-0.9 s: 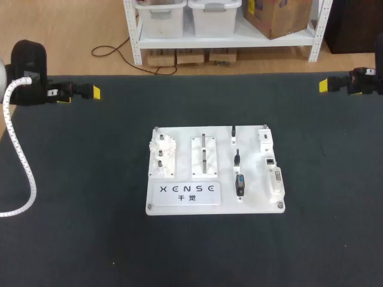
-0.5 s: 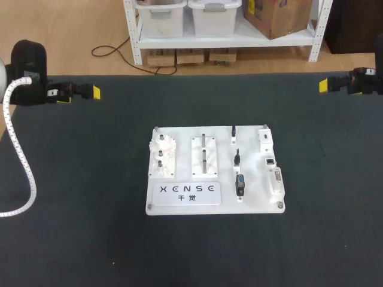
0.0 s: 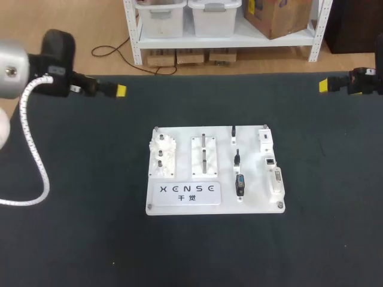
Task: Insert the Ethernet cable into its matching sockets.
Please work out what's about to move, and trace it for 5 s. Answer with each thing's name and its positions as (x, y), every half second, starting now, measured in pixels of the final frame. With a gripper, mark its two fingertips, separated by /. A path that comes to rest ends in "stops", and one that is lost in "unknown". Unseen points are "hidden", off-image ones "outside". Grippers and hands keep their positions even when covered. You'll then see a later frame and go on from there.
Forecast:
robot's left gripper: (101, 84)/(125, 92) (147, 95)/(160, 115) (169, 113)/(165, 144) (177, 126)/(176, 155) (180, 136)/(181, 164) stops
robot's right gripper: (322, 89)/(348, 91) (322, 89)/(348, 91) (322, 89)/(348, 91) (322, 89)/(348, 91) (322, 89)/(348, 91) (322, 89)/(348, 91) (274, 103)/(304, 103) (236, 133)/(272, 130) (224, 151)/(261, 145) (223, 159)/(260, 154) (230, 162)/(252, 159)

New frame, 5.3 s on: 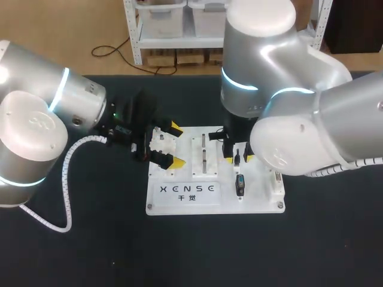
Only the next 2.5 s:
black Ethernet cable plug: (237, 158) (238, 158) (248, 143) (265, 146) (272, 150) (273, 152)
robot's right gripper: (233, 161)/(246, 160) (237, 161)/(242, 160) (246, 147)/(251, 146) (265, 148)/(271, 148) (270, 153)/(275, 153) (270, 156)/(276, 155)

